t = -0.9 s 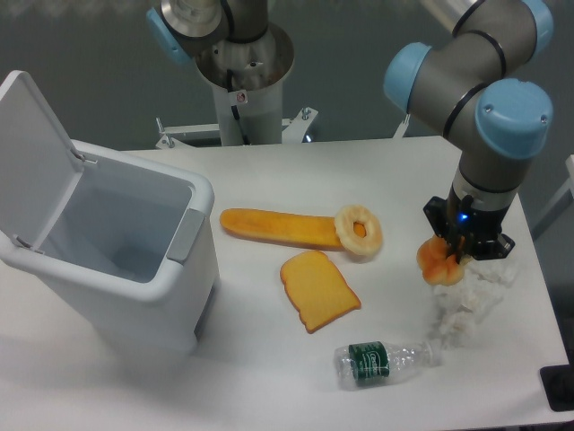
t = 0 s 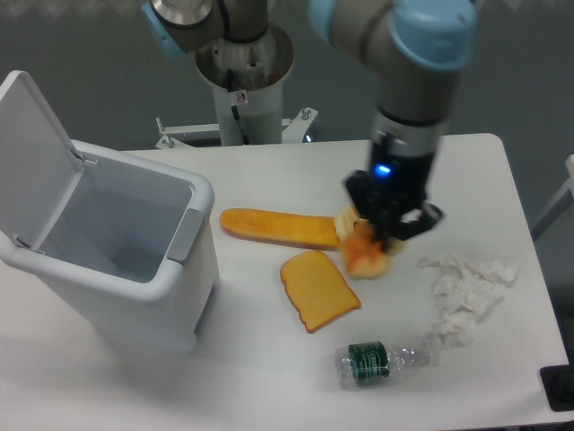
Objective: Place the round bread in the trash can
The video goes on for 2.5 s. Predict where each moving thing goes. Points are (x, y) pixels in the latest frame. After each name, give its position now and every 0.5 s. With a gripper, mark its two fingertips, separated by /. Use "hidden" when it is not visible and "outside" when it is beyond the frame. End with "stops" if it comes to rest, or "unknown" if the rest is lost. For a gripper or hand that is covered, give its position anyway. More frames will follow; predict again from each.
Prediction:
round orange bread roll: (367, 252) (257, 242) (149, 215) (139, 264) (140, 280) (144, 288)
gripper: (383, 251)/(383, 251) (270, 234)/(270, 234) (166, 208)/(166, 208) (129, 181)/(93, 146) (172, 188)/(132, 156) (400, 209)/(348, 188)

